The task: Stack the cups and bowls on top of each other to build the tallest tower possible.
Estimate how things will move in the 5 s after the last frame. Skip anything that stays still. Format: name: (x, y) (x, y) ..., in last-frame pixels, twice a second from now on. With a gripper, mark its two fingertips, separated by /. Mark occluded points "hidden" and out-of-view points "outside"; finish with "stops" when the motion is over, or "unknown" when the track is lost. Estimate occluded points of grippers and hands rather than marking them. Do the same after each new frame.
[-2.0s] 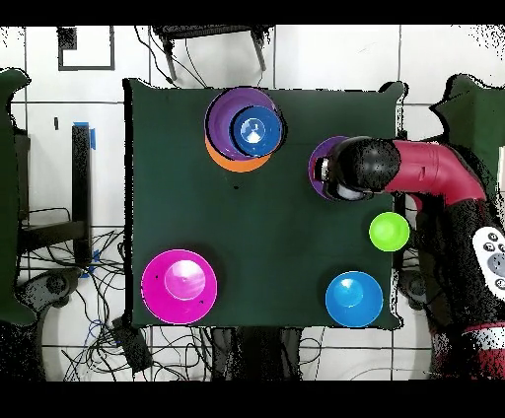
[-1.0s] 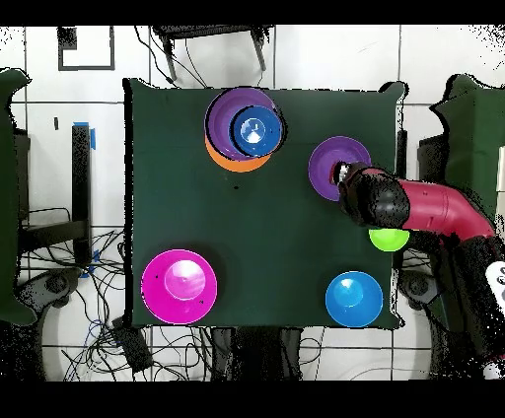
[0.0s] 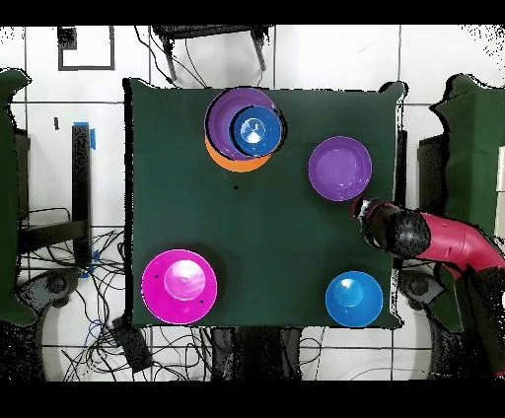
small green bowl: hidden hidden (389, 231) (390, 233) (391, 240) (383, 240) (377, 233) (383, 236) (383, 236) hidden hidden
gripper: (362, 201)/(376, 206) (370, 207)/(385, 211) (377, 216)/(391, 221) (382, 232)/(396, 238) (381, 241)/(393, 247) (372, 237)/(384, 243) (362, 229)/(375, 234) (356, 223)/(369, 228) (353, 218)/(367, 222) (358, 216)/(362, 217) (361, 212)/(361, 212)

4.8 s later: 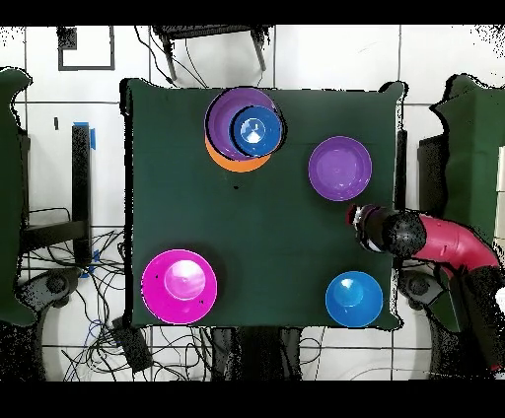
small green bowl: hidden (383, 236) (383, 236) (386, 234) (387, 232) (387, 231) (387, 230) (387, 230) (387, 230) (388, 231) (393, 230)
gripper: (361, 214)/(361, 214) (356, 212)/(359, 213) (357, 213)/(371, 218) (376, 210)/(390, 215) (379, 213)/(394, 218) (369, 220)/(383, 225) (365, 221)/(378, 226) (367, 221)/(381, 225) (367, 224)/(380, 228) (362, 228)/(369, 230) (375, 222)/(375, 222)

